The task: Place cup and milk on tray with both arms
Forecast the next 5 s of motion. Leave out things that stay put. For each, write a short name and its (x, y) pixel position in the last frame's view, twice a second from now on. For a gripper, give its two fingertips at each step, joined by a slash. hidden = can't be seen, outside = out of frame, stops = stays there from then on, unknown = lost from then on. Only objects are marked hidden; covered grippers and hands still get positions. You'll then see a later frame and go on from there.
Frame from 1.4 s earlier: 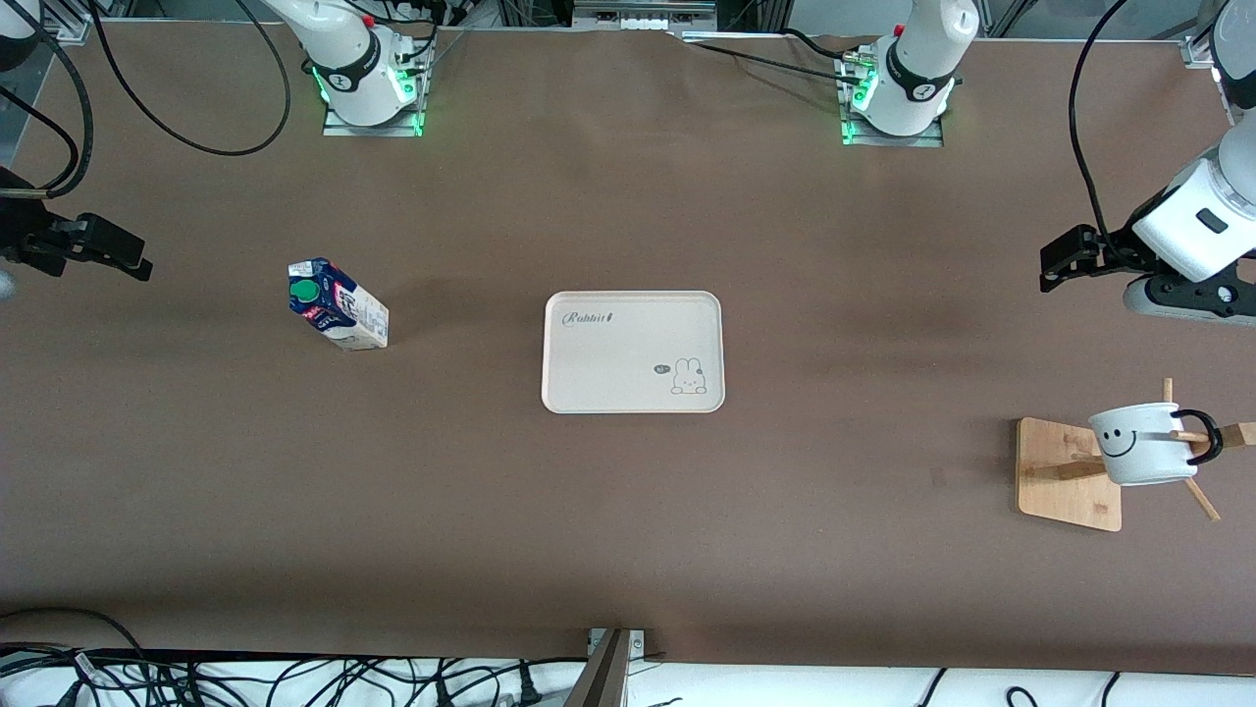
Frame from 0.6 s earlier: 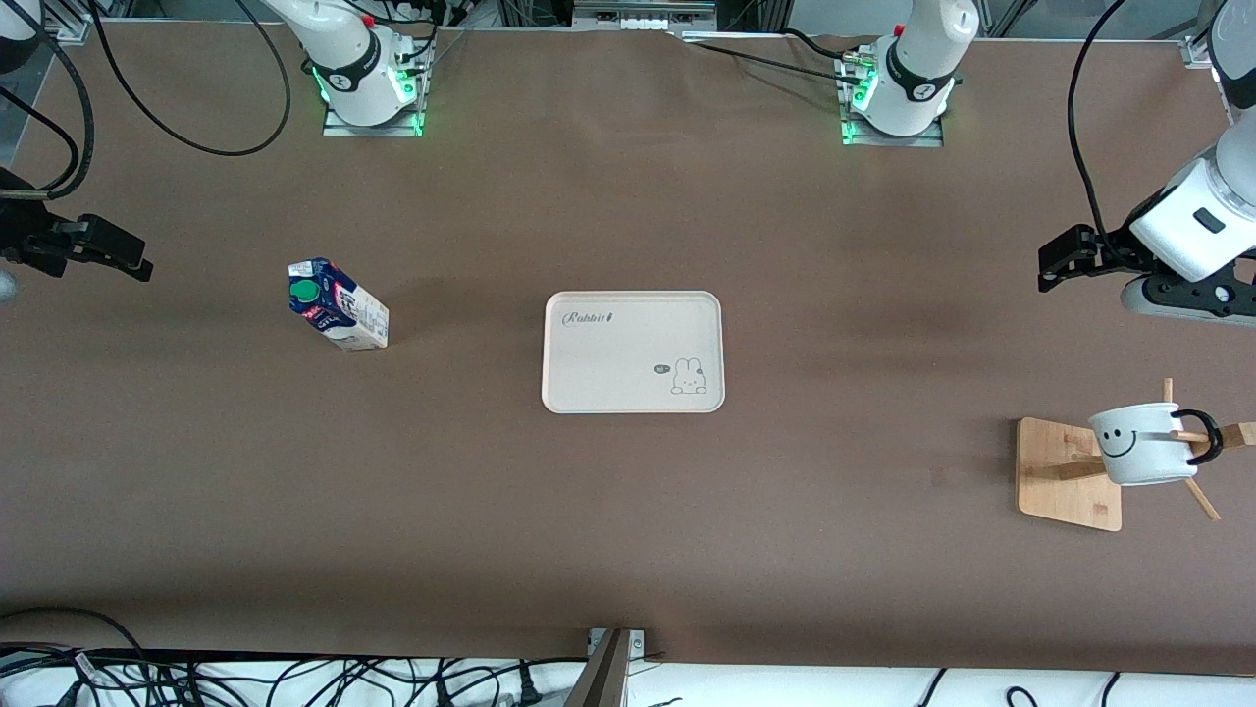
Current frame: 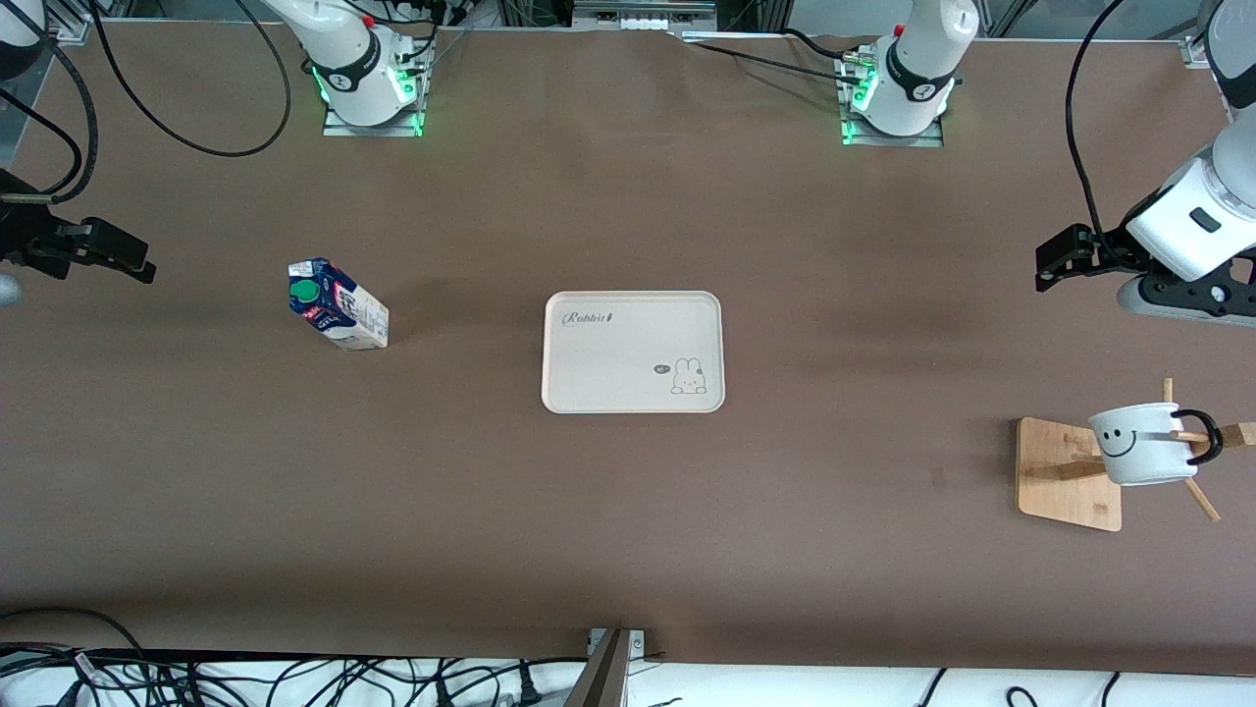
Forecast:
robot's right gripper: (69, 272)/(148, 277) (88, 283)/(165, 287) (125, 251)/(197, 254) (192, 245)/(259, 241) (227, 260)/(292, 253) (248, 285)/(310, 279) (245, 289)/(307, 284) (259, 293)/(318, 289) (250, 299)/(309, 297) (254, 308)/(311, 308) (262, 303)/(318, 303)

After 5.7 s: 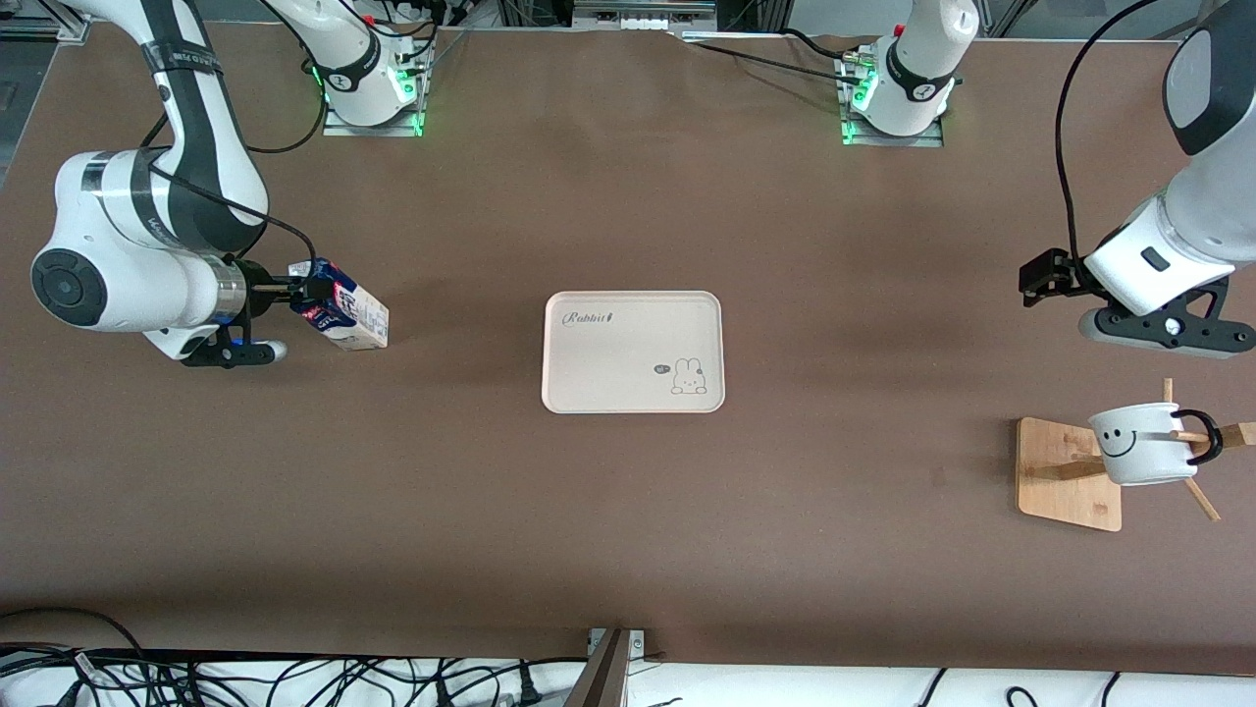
blue and white milk carton: (339, 306) (339, 306) (338, 306) (336, 306) (330, 306) (314, 299) (334, 294) (389, 318) (430, 330) (465, 350) (485, 359)
white smiley mug: (1148, 444) (1148, 444) (1148, 444) (1148, 444) (1148, 444) (1150, 451) (1152, 458) (1155, 459) (1144, 452) (1123, 438) (1064, 418)
robot's left gripper: (1029, 300)/(1110, 311) (1026, 322)/(1106, 323) (1050, 361)/(1118, 347) (1060, 377)/(1110, 355) (1067, 423)/(1112, 399) (1082, 443)/(1122, 422) (1093, 441)/(1104, 435) (1097, 437)/(1101, 436) (1089, 427)/(1092, 425) (1069, 409)/(1074, 407) (1013, 380)/(1018, 378)
robot's right gripper: (272, 292)/(328, 290) (282, 290)/(337, 288) (283, 287)/(337, 283) (284, 284)/(320, 279) (291, 283)/(315, 280) (284, 273)/(302, 271) (302, 262)/(320, 259) (367, 279)/(385, 277) (425, 290)/(440, 290) (464, 314)/(478, 319) (478, 324)/(492, 326)

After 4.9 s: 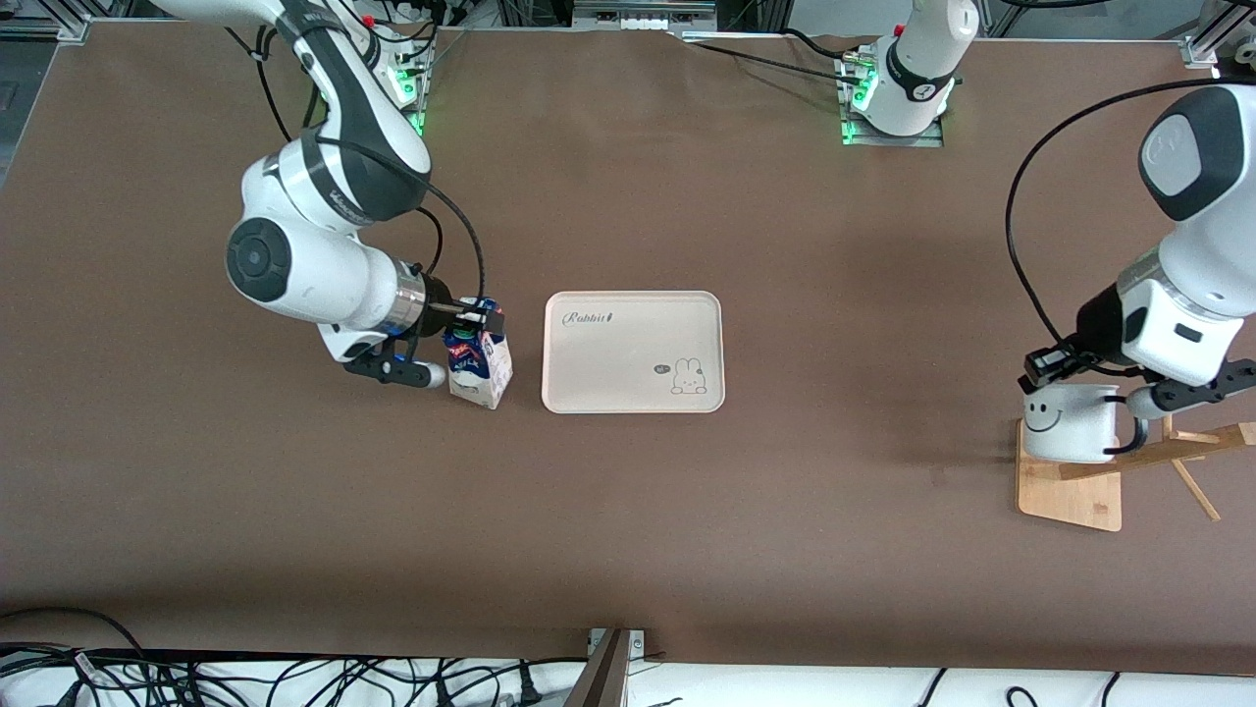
blue and white milk carton: (479, 359) (511, 354) (545, 349) (570, 343) (579, 350) stops
white smiley mug: (1075, 422) (1037, 417) (1003, 415) (998, 418) (999, 412) (999, 412) (999, 412) hidden hidden hidden hidden
robot's left gripper: (1026, 387)/(1031, 385) (985, 380)/(990, 380) (956, 368)/(962, 368) (961, 374)/(966, 373) (961, 368)/(967, 367) (961, 367)/(967, 366) (961, 366)/(967, 365) (881, 318)/(886, 318) (738, 301)/(742, 301) (667, 294)/(671, 293) (655, 305)/(662, 300)
robot's right gripper: (474, 323)/(488, 326) (489, 325)/(503, 325) (535, 312)/(549, 310) (560, 308)/(574, 305) (578, 312)/(590, 309) (566, 310)/(595, 305) (533, 302)/(588, 292) (476, 298)/(537, 292) (331, 305)/(396, 313) (264, 294)/(335, 308) (71, 284)/(136, 312)

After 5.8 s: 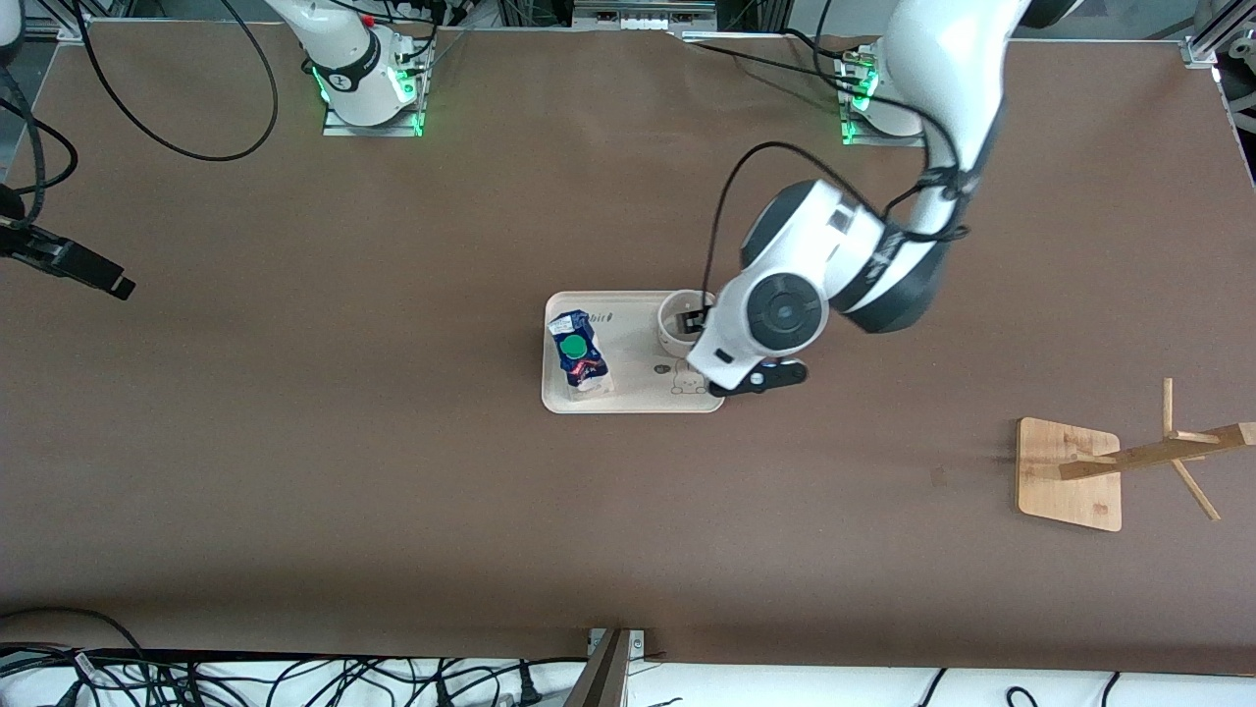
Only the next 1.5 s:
robot's left gripper: (698, 317)/(756, 307) (864, 336)/(935, 342) (1002, 279)/(1084, 290) (999, 263)/(1076, 274)

